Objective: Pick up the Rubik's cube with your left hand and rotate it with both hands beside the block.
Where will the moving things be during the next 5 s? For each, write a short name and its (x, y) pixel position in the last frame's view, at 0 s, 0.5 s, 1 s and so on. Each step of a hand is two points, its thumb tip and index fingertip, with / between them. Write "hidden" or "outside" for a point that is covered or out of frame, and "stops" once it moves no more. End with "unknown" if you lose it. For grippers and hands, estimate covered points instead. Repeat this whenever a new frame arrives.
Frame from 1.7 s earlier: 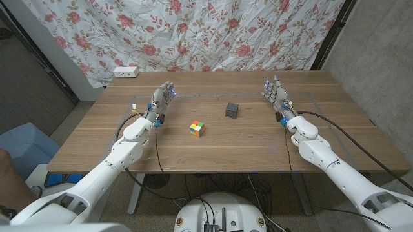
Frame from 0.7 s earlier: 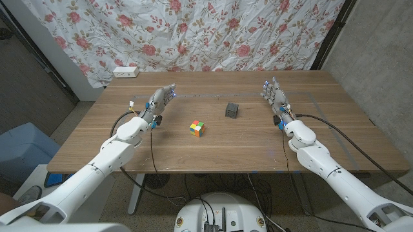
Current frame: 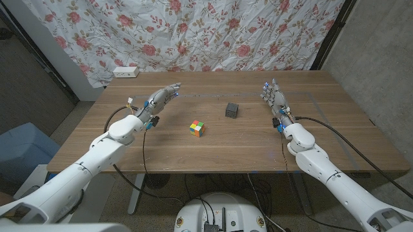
left robot hand: (180, 86)/(180, 83) (184, 90)/(185, 85) (188, 95)/(189, 88) (192, 101)/(193, 92) (194, 109)/(197, 97) (195, 117)/(199, 102) (196, 122)/(200, 106) (196, 125)/(202, 108) (196, 129)/(203, 112) (197, 132)/(204, 115) (196, 134)/(203, 117)
right robot hand: (274, 79)/(267, 84) (275, 79)/(268, 83) (277, 79)/(269, 83) (278, 80)/(271, 84) (280, 81)/(273, 85) (283, 81)/(274, 85) (283, 82)/(276, 86) stops

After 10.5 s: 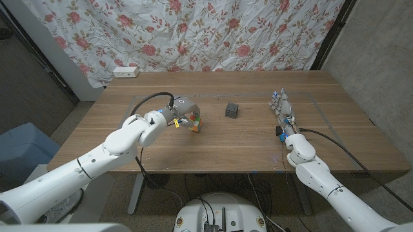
Rubik's cube: (194, 124) (195, 121) (195, 118) (198, 116) (200, 114) (202, 112) (203, 109) (205, 106) (208, 103) (210, 100) (212, 97)
left robot hand: (193, 126)/(197, 119) (193, 122)/(197, 115) (193, 120)/(197, 112) (195, 118)/(198, 110) (197, 116)/(199, 108) (198, 113)/(200, 105) (200, 110)/(201, 103) (203, 107)/(202, 101) (205, 104)/(204, 98) (207, 102)/(207, 96) (209, 99)/(208, 94)
right robot hand: (283, 88)/(275, 93) (283, 88)/(275, 92) (282, 87)/(274, 92) (281, 86)/(274, 91) (280, 85)/(273, 90) (280, 84)/(273, 89) (279, 84)/(272, 88) (278, 84)/(271, 88) (272, 84)/(267, 87) (266, 83)/(262, 86) (257, 82)/(256, 82)

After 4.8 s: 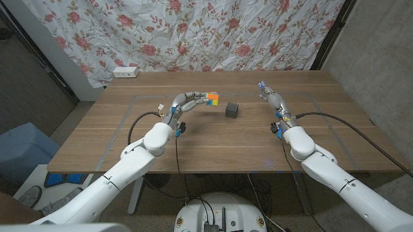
right robot hand: (261, 82)/(259, 84) (252, 81)/(252, 80) (246, 81)/(246, 79) (240, 81)/(243, 78) (235, 81)/(239, 78) (231, 81)/(236, 78) (225, 82)/(231, 78) (219, 85)/(226, 80) (216, 89)/(223, 83) (215, 90)/(222, 85) (214, 91)/(221, 87)

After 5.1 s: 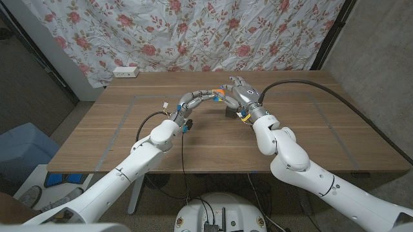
right robot hand: (214, 92)/(221, 87) (214, 94)/(221, 88) (214, 94)/(221, 88) (213, 94)/(220, 88) (213, 93)/(220, 88) (213, 90)/(221, 86) (215, 86)/(222, 83) (215, 84)/(222, 82) (216, 82)/(223, 82) (216, 84)/(222, 86) (215, 86)/(222, 87)

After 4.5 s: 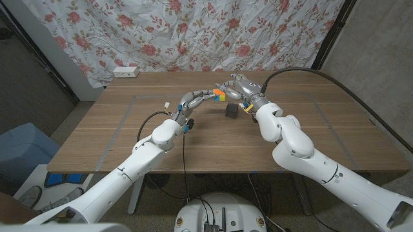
right robot hand: (216, 84)/(222, 86) (215, 86)/(222, 87) (214, 88)/(222, 89) (214, 89)/(223, 89) (213, 92)/(223, 90) (212, 95)/(223, 92) (212, 97)/(222, 93) (212, 99)/(221, 96) (212, 100)/(221, 98) (215, 101)/(224, 100) (217, 101)/(226, 100)

